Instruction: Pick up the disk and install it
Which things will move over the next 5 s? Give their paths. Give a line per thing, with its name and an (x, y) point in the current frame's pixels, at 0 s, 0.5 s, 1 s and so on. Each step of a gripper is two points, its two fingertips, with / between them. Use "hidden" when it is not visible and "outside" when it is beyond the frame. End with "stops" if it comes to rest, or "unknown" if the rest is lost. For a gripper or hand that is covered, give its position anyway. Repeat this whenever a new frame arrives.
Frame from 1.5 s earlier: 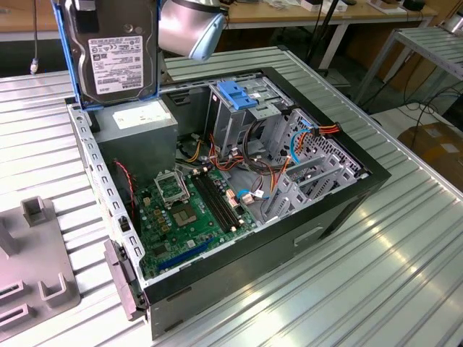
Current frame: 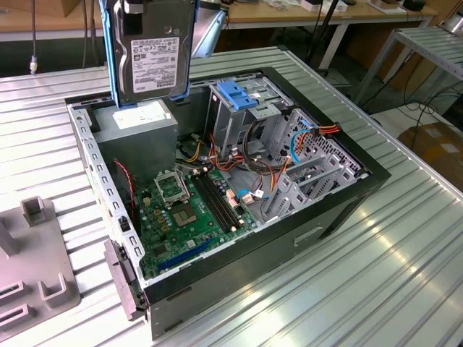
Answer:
hard disk in blue caddy: (150, 45) (159, 46) (168, 47) (177, 48) (187, 49) (191, 49) (192, 49) (194, 49) (196, 50) (197, 51) (199, 52)
gripper: (131, 25)/(139, 36) (138, 27)/(147, 38) (145, 28)/(154, 40) (154, 29)/(163, 41) (168, 31)/(177, 42) (170, 31)/(180, 42) (171, 31)/(181, 42) (175, 30)/(184, 41) (177, 30)/(187, 41) stops

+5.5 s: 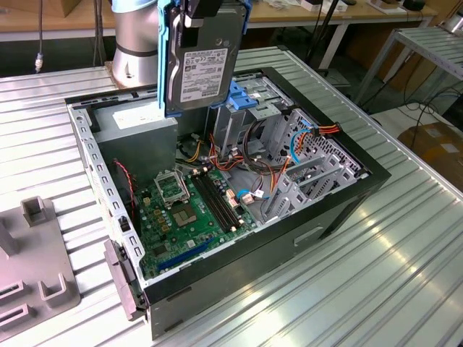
hard disk in blue caddy: (202, 55) (204, 58) (206, 60) (209, 63) (211, 66) (214, 69) (216, 72) (218, 74) (218, 74) (218, 74) (222, 76)
gripper: (182, 35)/(192, 47) (184, 38)/(195, 50) (186, 40)/(197, 52) (189, 43)/(200, 55) (191, 46)/(202, 58) (194, 49)/(205, 62) (197, 52)/(208, 65) (198, 54)/(210, 66) (199, 54)/(210, 67) stops

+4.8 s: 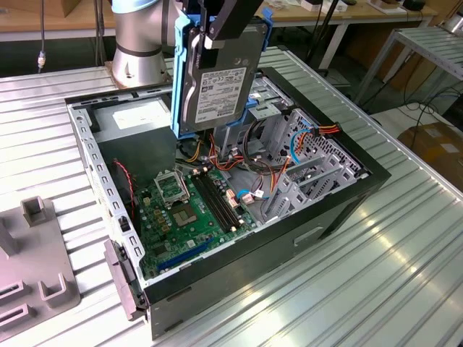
hard disk in blue caddy: (219, 75) (226, 78) (235, 81) (247, 84) (259, 87) (271, 90) (280, 98) (288, 106) (293, 105) stops
gripper: (200, 55)/(211, 68) (204, 59)/(215, 72) (218, 58)/(230, 71) (233, 57)/(245, 69) (243, 56)/(255, 68) (255, 68)/(269, 81) (265, 79)/(279, 92) (274, 86)/(288, 100) (281, 85)/(296, 99) stops

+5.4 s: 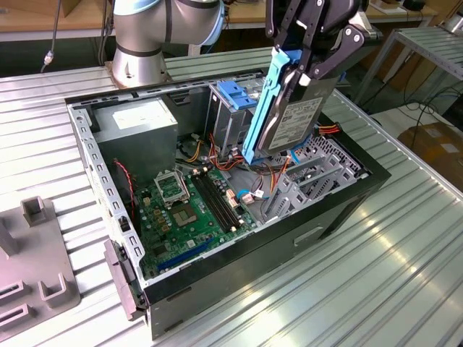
hard disk in blue caddy: (295, 105) (298, 104) (302, 106) (307, 108) (314, 108) (318, 108) (319, 111) (324, 114) (329, 116) (333, 118) (335, 122)
gripper: (282, 85)/(296, 99) (284, 84)/(299, 98) (288, 85)/(302, 99) (293, 89)/(308, 102) (302, 89)/(316, 102) (308, 89)/(322, 102) (308, 92)/(322, 105) (313, 97)/(327, 110) (320, 97)/(334, 110) (325, 99)/(338, 111) (326, 104)/(339, 116)

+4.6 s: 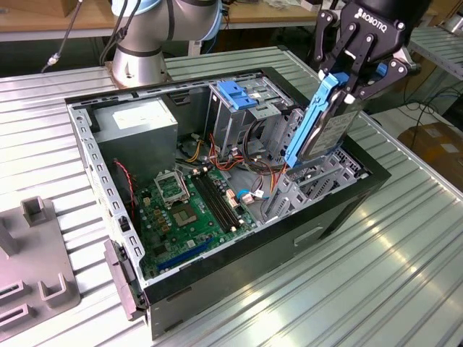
hard disk in blue caddy: (334, 118) (335, 122) (336, 127) (336, 132) (331, 141) (325, 150) (320, 157) (317, 161) (315, 165) stops
gripper: (325, 100)/(338, 112) (327, 106)/(340, 118) (328, 110)/(342, 122) (329, 114)/(342, 126) (323, 123)/(336, 136) (316, 135)/(328, 148) (314, 140)/(326, 152) (312, 144)/(323, 156) (310, 147)/(321, 160) stops

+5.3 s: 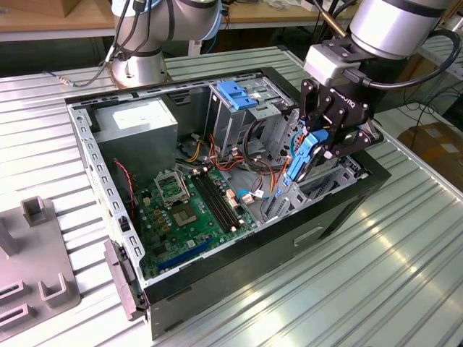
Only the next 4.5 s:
hard disk in blue caddy: (315, 166) (314, 167) (309, 175) (301, 187) stops

